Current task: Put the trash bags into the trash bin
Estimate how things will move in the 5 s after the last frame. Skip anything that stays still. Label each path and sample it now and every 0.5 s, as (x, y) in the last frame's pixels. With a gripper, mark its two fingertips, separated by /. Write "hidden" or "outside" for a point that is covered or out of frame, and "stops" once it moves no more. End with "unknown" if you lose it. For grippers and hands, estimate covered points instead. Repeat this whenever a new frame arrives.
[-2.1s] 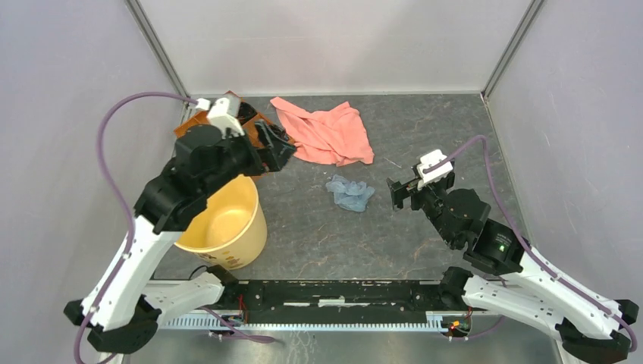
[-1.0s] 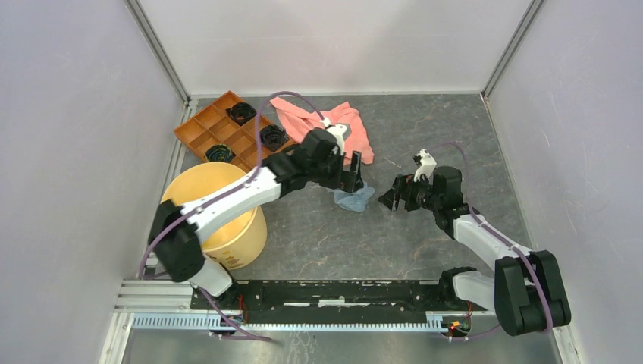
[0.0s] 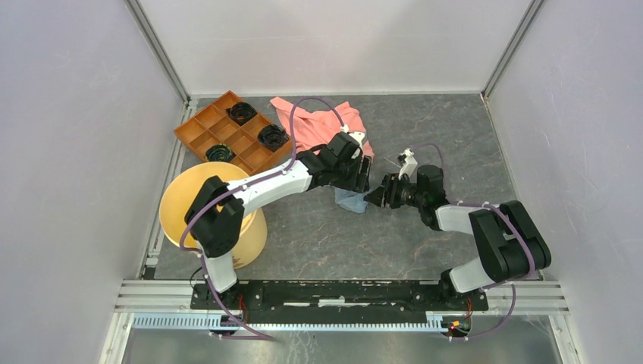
light blue plastic trash bag: (350, 194) (349, 194) (351, 197) (357, 200) (362, 200) (359, 149) (356, 110) (352, 138) (342, 152) (340, 158) (343, 168)
robot's left gripper: (350, 184)/(367, 188) (325, 170)/(350, 173) (320, 182)/(339, 182) (333, 191)/(335, 191) (335, 193)/(335, 193) (335, 135)/(335, 135) (313, 151)/(313, 151) (294, 120)/(294, 120) (333, 112)/(333, 112) (318, 170)/(318, 170) (295, 120)/(295, 120)
robot's right gripper: (364, 197)/(374, 196) (370, 199)/(370, 199) (373, 211)/(382, 207) (362, 176)/(381, 171) (356, 172)/(363, 171) (374, 109)/(374, 109) (369, 160)/(369, 160) (399, 136)/(399, 136) (393, 110)/(393, 110) (373, 196)/(373, 196) (385, 161)/(385, 161)

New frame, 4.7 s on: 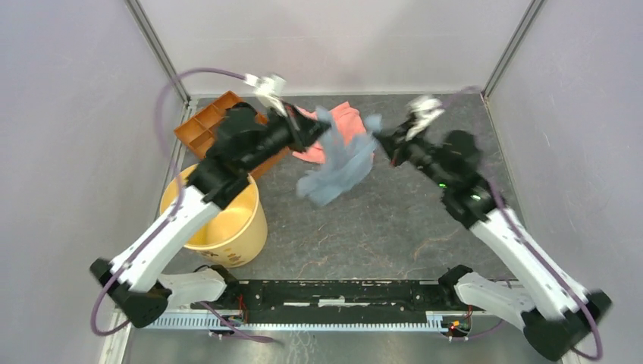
light blue plastic trash bag: (340, 165) (345, 169) (334, 186) (331, 193) (339, 196) (345, 201) (357, 181) (388, 100) (376, 86) (350, 93) (357, 124)
robot's left gripper: (329, 125)/(329, 125) (317, 143)/(317, 143) (327, 153)/(327, 153) (327, 154)/(327, 154) (325, 158)/(325, 158) (303, 166)/(318, 168) (307, 169)/(307, 169) (339, 89)/(339, 89) (320, 160)/(320, 160) (257, 111)/(257, 111) (324, 127)/(324, 127)
robot's right gripper: (374, 134)/(374, 134) (382, 193)/(384, 192) (385, 208)/(407, 196) (376, 190)/(400, 188) (387, 193)/(388, 193) (381, 186)/(381, 186) (391, 183)/(392, 183) (401, 73)/(401, 73) (377, 183)/(377, 183) (444, 127)/(444, 127) (390, 108)/(390, 108)

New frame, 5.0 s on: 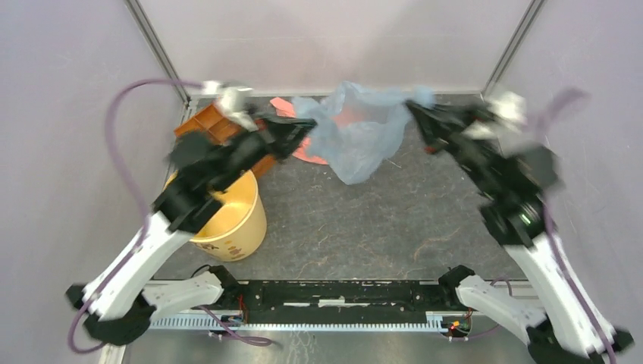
light blue plastic trash bag: (358, 127) (365, 162) (352, 132) (344, 115) (348, 136) (351, 147) (355, 144) (353, 131) (332, 144) (330, 179) (349, 205)
robot's left gripper: (314, 120)/(314, 120) (302, 166)/(302, 166) (227, 125)/(227, 125) (305, 131)/(305, 131) (300, 158)/(300, 158) (242, 114)/(242, 114) (334, 148)/(334, 148) (273, 134)/(273, 134) (266, 128)/(266, 128) (309, 143)/(309, 143) (337, 138)/(337, 138)
robot's right gripper: (408, 101)/(408, 101) (382, 198)/(382, 198) (433, 136)/(433, 136) (405, 123)/(405, 123) (378, 188)/(378, 188) (453, 153)/(453, 153) (384, 163)/(384, 163) (386, 179)/(386, 179) (438, 152)/(438, 152) (419, 166)/(419, 166) (391, 163)/(391, 163)

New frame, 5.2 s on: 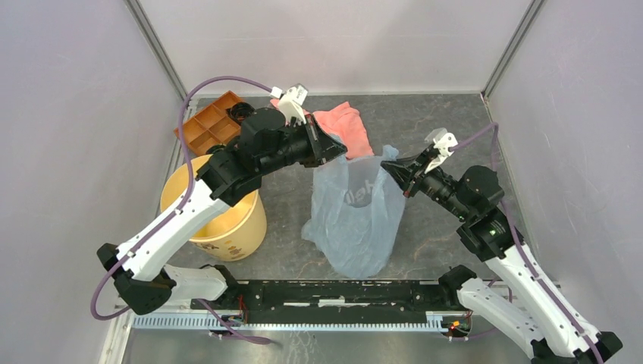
light blue plastic trash bag: (356, 214) (350, 206) (350, 206) (348, 208) (361, 198) (371, 191) (375, 190) (382, 166) (389, 138) (344, 114) (310, 150)
yellow trash bin: (215, 206) (215, 206) (215, 206) (215, 206) (215, 206) (219, 204) (231, 198) (265, 199) (296, 199) (310, 199) (310, 199)
robot's left gripper: (346, 148)/(346, 148) (356, 155)/(356, 155) (358, 156)/(358, 156) (360, 157)/(361, 157) (277, 156)/(308, 155) (246, 190)/(276, 187) (279, 190)/(279, 190) (336, 206)/(336, 206) (348, 208)/(371, 219) (266, 191)/(286, 201) (207, 192)/(226, 194)
robot's right gripper: (382, 162)/(382, 162) (360, 162)/(362, 159) (349, 170)/(359, 156) (344, 161)/(347, 158) (371, 148)/(371, 148) (377, 152)/(377, 152) (388, 154)/(388, 154) (415, 131)/(415, 131) (425, 104)/(425, 104) (342, 66)/(342, 66) (368, 128)/(368, 128)

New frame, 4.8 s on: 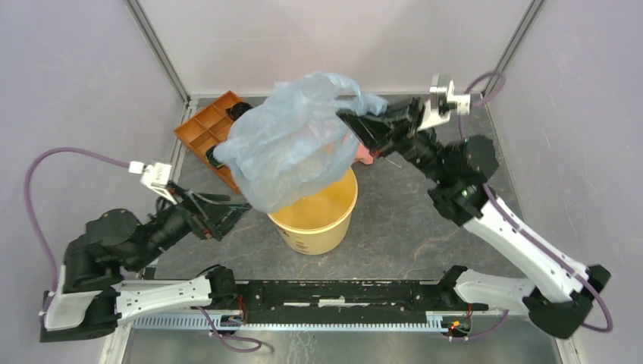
light blue plastic trash bag: (295, 141) (331, 165) (332, 173) (327, 181) (322, 187) (325, 187) (341, 180) stops
yellow trash bin: (310, 199) (310, 199) (310, 199) (310, 199) (310, 199) (319, 196) (341, 188) stops
robot's left gripper: (232, 196)/(251, 202) (234, 174)/(265, 174) (291, 182)/(310, 182) (311, 188)/(332, 190) (258, 194)/(284, 196) (277, 204)/(297, 203) (285, 195)/(312, 197) (315, 163)/(338, 160) (323, 159)/(332, 157) (338, 154)/(339, 154) (324, 160)/(324, 160)
robot's right gripper: (340, 107)/(340, 107) (373, 135)/(373, 135) (350, 144)/(350, 144) (337, 152)/(337, 152) (316, 164)/(316, 164) (318, 168)/(318, 168) (331, 164)/(331, 164) (332, 163)/(332, 163) (331, 166)/(331, 166) (330, 170)/(332, 167) (342, 171)/(357, 153)

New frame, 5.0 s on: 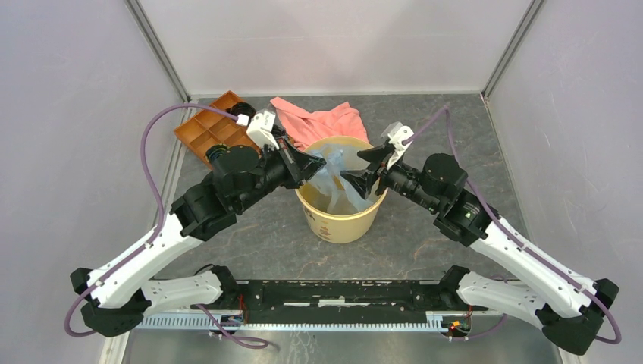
robot's left gripper: (324, 160)/(324, 160) (323, 165)/(323, 165) (251, 183)/(251, 183) (250, 195)/(251, 195) (250, 200)/(269, 191) (292, 201)/(303, 195) (286, 207)/(286, 207) (287, 223)/(287, 223) (288, 226)/(288, 226) stops
robot's right gripper: (341, 171)/(357, 153) (343, 158)/(343, 158) (420, 148)/(420, 148) (413, 161)/(414, 161) (404, 166)/(406, 165) (404, 167)/(406, 166) (414, 178)/(415, 178) (400, 198)/(423, 189) (386, 197)/(410, 187) (423, 177)/(430, 175) (401, 193)/(428, 181)

